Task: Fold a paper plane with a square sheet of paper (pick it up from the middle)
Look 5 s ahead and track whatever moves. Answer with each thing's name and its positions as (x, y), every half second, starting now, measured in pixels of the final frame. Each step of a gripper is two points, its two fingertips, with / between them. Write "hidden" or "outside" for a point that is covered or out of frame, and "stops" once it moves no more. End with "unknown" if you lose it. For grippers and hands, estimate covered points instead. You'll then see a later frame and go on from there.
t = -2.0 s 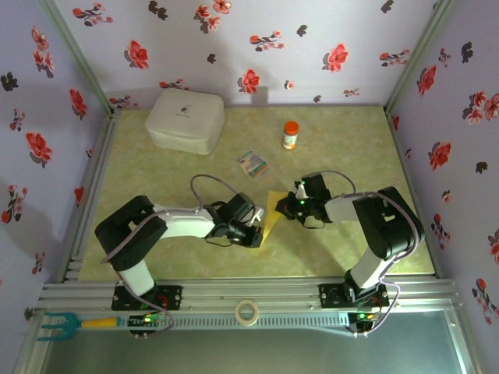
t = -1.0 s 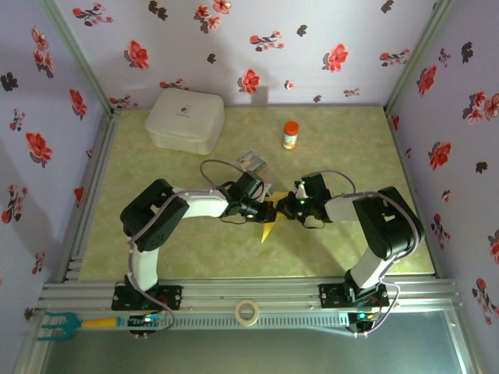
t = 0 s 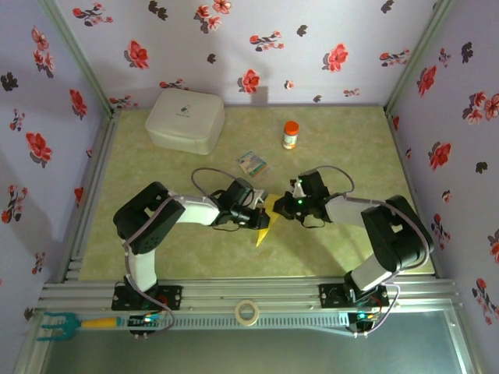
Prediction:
robot's left gripper: (269, 225)/(269, 225) (269, 225)/(269, 225) (269, 225)/(269, 225) (269, 225)/(269, 225) (269, 225)/(269, 225) (269, 225)/(269, 225) (269, 225)/(269, 225) (267, 226)/(267, 226) (281, 216)/(281, 216) (275, 226)/(276, 226) (265, 238)/(266, 238)
robot's right gripper: (273, 210)/(274, 210) (276, 210)/(276, 210) (285, 199)/(286, 199) (290, 189)/(291, 190) (278, 201)/(279, 201) (288, 195)/(288, 195) (282, 192)/(282, 193) (282, 203)/(283, 203) stops

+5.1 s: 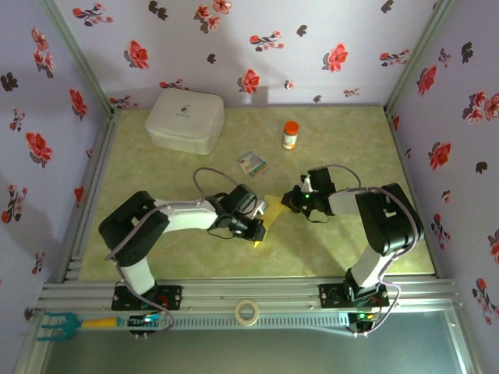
robot's left gripper: (263, 238)/(264, 238) (265, 233)/(265, 233) (266, 233)/(266, 233) (267, 231)/(267, 231) (268, 231)/(268, 231) (266, 225)/(266, 226) (252, 210)/(255, 210) (253, 218)/(258, 217) (257, 220)/(262, 220) (261, 223)/(266, 222) (264, 224)/(268, 223)
robot's right gripper: (282, 203)/(282, 203) (282, 202)/(282, 202) (270, 211)/(270, 211) (281, 201)/(281, 201) (290, 191)/(290, 191) (292, 191)/(293, 192) (287, 204)/(291, 207) (281, 211)/(285, 214) (278, 214)/(281, 216) (276, 217)/(279, 219) (275, 221)/(276, 222)

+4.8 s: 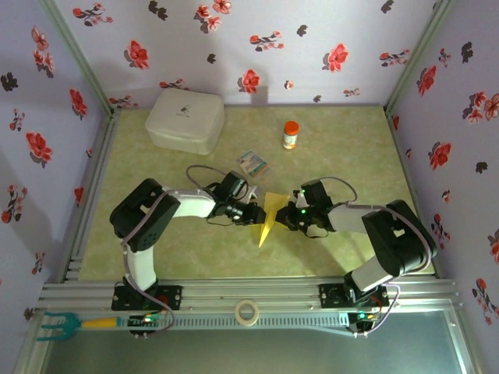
yellow paper plane: (270, 214) (271, 213) (256, 201) (246, 203) (243, 209) (245, 213) (247, 218) stops
robot's left gripper: (263, 223)/(267, 222) (267, 225)/(269, 224) (260, 214)/(260, 214) (240, 211)/(240, 211) (239, 217)/(241, 217) (239, 219)/(242, 219) (242, 225)/(247, 226) (240, 227)/(248, 228) (241, 228)/(250, 229) (240, 226)/(251, 227) (239, 222)/(253, 223)
robot's right gripper: (275, 220)/(277, 222) (274, 220)/(276, 222) (279, 215)/(281, 217) (281, 212)/(284, 214) stops

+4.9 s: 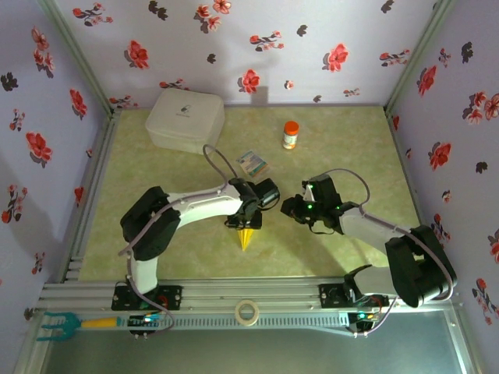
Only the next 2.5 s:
robot's left gripper: (238, 224)/(252, 224) (231, 209)/(249, 209) (158, 195)/(187, 190) (130, 194)/(158, 188) (141, 177)/(169, 175) (135, 176)/(161, 173)
robot's right gripper: (282, 209)/(285, 211) (286, 207)/(294, 211) (335, 175)/(359, 183) (339, 179)/(362, 183) (340, 173)/(366, 179) (339, 172)/(365, 178)

